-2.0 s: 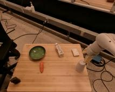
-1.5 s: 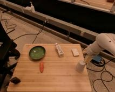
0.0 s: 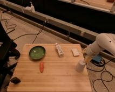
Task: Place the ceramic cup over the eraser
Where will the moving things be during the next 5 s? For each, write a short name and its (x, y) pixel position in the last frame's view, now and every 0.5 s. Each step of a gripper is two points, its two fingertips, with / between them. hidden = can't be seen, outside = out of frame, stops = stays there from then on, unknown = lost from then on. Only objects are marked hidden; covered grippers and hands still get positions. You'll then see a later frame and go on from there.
white ceramic cup: (80, 66) (80, 66) (80, 66) (80, 67) (80, 67) (80, 66) (76, 60) (62, 56) (55, 56) (54, 57) (47, 58)
robot's right gripper: (84, 63)/(82, 53) (83, 65)/(81, 55) (82, 67)/(81, 57) (82, 69)/(81, 60) (80, 68)/(80, 63) (80, 64)/(80, 63) (78, 57)/(78, 56) (63, 52)/(63, 52) (55, 54)/(54, 54) (54, 54)/(54, 54) (47, 56)/(46, 55)

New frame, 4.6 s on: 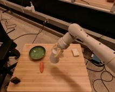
white ceramic cup: (54, 57) (45, 58) (31, 64) (18, 70) (15, 72) (15, 71) (15, 71) (15, 72) (13, 73) (10, 74) (9, 77)
robot's right gripper: (54, 54)/(54, 54) (45, 56)/(44, 55) (28, 62)/(27, 61) (11, 72)/(10, 72) (9, 74)/(8, 74) (8, 74)/(7, 74) (8, 73)/(8, 72) (9, 73)/(8, 73) (5, 75)/(4, 75) (2, 77)/(1, 77) (1, 80)/outside

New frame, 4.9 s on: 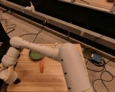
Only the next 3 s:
white ceramic cup: (9, 76) (11, 78) (13, 79) (13, 79) (13, 79) (13, 79) (11, 80)
robot's right gripper: (1, 80)/outside (3, 81)/(2, 81) (8, 83)/(2, 80) (8, 83)/(2, 80) (8, 83)/(2, 80) (10, 84)/(0, 79) (13, 85)/outside

